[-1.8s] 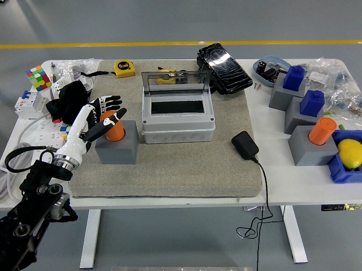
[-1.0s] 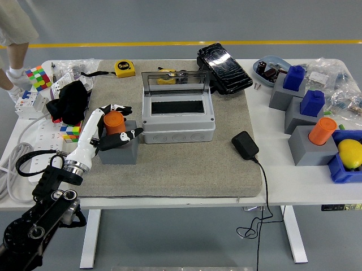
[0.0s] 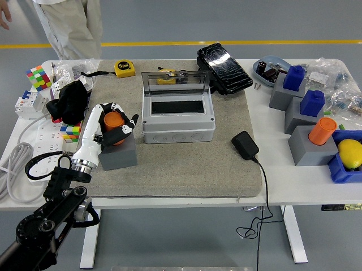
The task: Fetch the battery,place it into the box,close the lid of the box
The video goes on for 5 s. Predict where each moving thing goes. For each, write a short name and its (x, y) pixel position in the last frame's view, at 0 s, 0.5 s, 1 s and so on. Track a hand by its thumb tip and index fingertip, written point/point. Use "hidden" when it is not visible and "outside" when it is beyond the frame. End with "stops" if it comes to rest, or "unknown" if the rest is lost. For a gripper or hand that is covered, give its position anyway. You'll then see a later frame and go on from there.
orange cylindrical battery: (115, 128) (147, 115) (177, 103) (190, 101) (183, 100) (176, 103) (173, 108) (173, 107) (173, 107) (177, 107) (184, 109)
white and black robot hand: (137, 116)/(133, 125) (170, 114)/(165, 113) (201, 113)/(195, 105) (208, 115)/(207, 103) (199, 116)/(202, 97) (200, 116)/(205, 91) (210, 114)/(215, 82) (203, 113)/(202, 81) (176, 122)/(171, 93) (180, 132)/(174, 105) (201, 140)/(197, 112)
human hand (as seen in image) on the left: (10, 21)/(8, 29) (37, 32)/(36, 39) (68, 40)/(67, 45) (93, 34)/(90, 39) (88, 34)/(85, 39) (86, 37)/(84, 43) stops
human hand (as seen in image, with ring) on the right: outside outside outside (172, 41)/(175, 50) (164, 72)/(172, 83) (164, 72)/(171, 85) stops

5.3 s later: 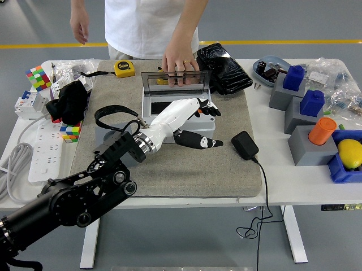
transparent box lid: (176, 82) (176, 82) (176, 82) (176, 83) (177, 88) (177, 98) (178, 103) stops
white and black robot hand: (223, 143)/(220, 114) (201, 114)/(195, 86) (195, 85)/(186, 50) (194, 101)/(188, 68) (196, 116)/(191, 83) (202, 136)/(199, 102) (196, 131)/(190, 101) (160, 103)/(149, 81) (125, 82)/(114, 69) (115, 78)/(106, 68) (114, 77)/(105, 68)
human hand (as seen in image) on the left: (87, 38)/(84, 44) (88, 38)/(85, 44) (89, 40)/(86, 45) (87, 38)/(85, 44) (90, 32)/(87, 38) (93, 17)/(90, 22) outside outside outside outside outside

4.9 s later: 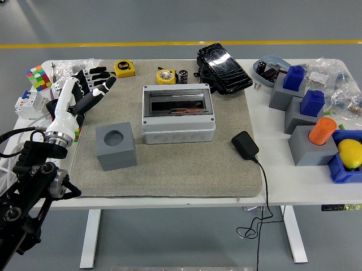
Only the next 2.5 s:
white and black robot hand: (115, 78)/(106, 69) (109, 74)/(100, 64) (95, 71)/(86, 62) (97, 72)/(87, 64) (98, 74)/(88, 66) (99, 75)/(89, 67)

